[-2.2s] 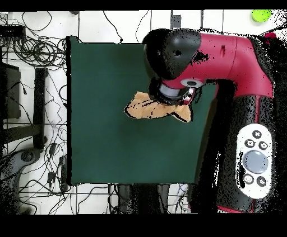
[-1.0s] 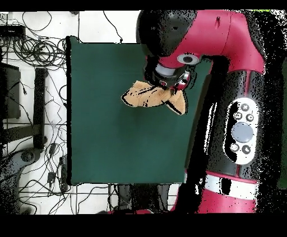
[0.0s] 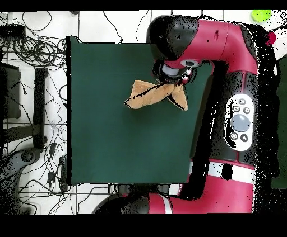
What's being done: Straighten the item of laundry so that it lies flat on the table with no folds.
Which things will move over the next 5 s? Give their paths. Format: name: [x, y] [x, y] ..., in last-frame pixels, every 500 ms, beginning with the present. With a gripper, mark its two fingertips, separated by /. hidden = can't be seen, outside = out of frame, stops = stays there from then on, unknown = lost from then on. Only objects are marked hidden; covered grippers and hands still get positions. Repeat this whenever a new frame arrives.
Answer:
tan towel: [157, 94] [158, 94] [157, 96] [157, 97] [157, 99] [157, 101] [157, 102] [157, 104] [157, 105] [158, 106] [158, 107]
gripper: [172, 83]/[172, 83] [179, 80]/[179, 80] [181, 86]/[181, 86] [179, 88]/[179, 88] [171, 93]/[171, 93] [167, 102]/[167, 102] [172, 111]/[172, 111] [174, 115]/[174, 115] [174, 120]/[174, 120] [175, 124]/[175, 124] [182, 124]/[182, 124]

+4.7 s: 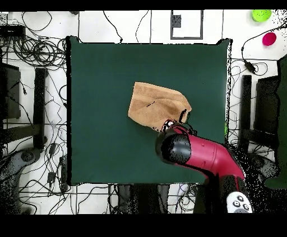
tan towel: [158, 106] [159, 107] [158, 108] [157, 108] [156, 108] [154, 112] [154, 115] [154, 116] [155, 118] [157, 119] [157, 121]
gripper: [177, 125]/[177, 125] [183, 123]/[183, 123] [180, 122]/[180, 122] [169, 125]/[169, 125] [150, 130]/[150, 130] [137, 138]/[137, 138] [143, 144]/[143, 144] [155, 148]/[155, 148] [161, 153]/[161, 153] [162, 155]/[162, 155] [159, 153]/[165, 158]

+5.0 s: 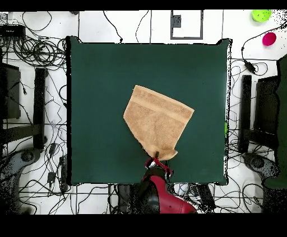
gripper: [159, 154]/[164, 157] [160, 155]/[166, 161] [162, 155]/[168, 161] [162, 149]/[168, 155] [158, 144]/[165, 150] [163, 128]/[171, 134] [169, 117]/[178, 124] [164, 114]/[172, 121] [149, 107]/[158, 113] [143, 101]/[151, 108] [141, 99]/[149, 105]

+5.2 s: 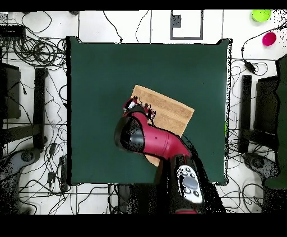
gripper: [138, 98]/[145, 103] [138, 89]/[146, 94] [146, 69]/[154, 75] [146, 56]/[154, 62] [136, 63]/[143, 68] [127, 65]/[134, 70] [126, 65]/[134, 71] [129, 71]/[136, 77] [129, 79]/[136, 84] [130, 82]/[137, 87] [130, 84]/[137, 89]

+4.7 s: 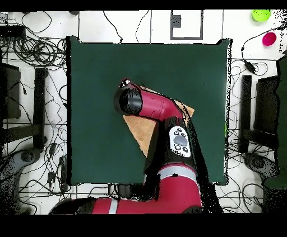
tan towel: [157, 123] [157, 123] [157, 123] [157, 123] [157, 123] [157, 123] [157, 123] [157, 122] [159, 121] [164, 116] [170, 111]
gripper: [130, 82]/[137, 88] [130, 88]/[137, 93] [128, 93]/[135, 98] [128, 92]/[135, 97] [130, 94]/[135, 97] [134, 96]/[134, 96] [134, 96]/[134, 96] [135, 96]/[135, 96] [143, 89]/[143, 89] [160, 82]/[160, 82] [178, 77]/[178, 77]

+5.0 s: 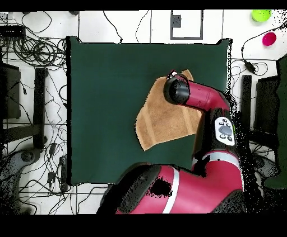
tan towel: [170, 110] [171, 110] [171, 110] [171, 110] [171, 110] [170, 112] [170, 114] [170, 115] [179, 116] [188, 117] [188, 116]
gripper: [179, 76]/[179, 76] [179, 77]/[179, 77] [182, 77]/[182, 77] [185, 78]/[185, 78] [184, 82]/[184, 82] [178, 90]/[178, 90] [174, 94]/[174, 94] [189, 97]/[189, 97] [214, 105]/[214, 105] [228, 111]/[228, 111] [225, 109]/[225, 109]

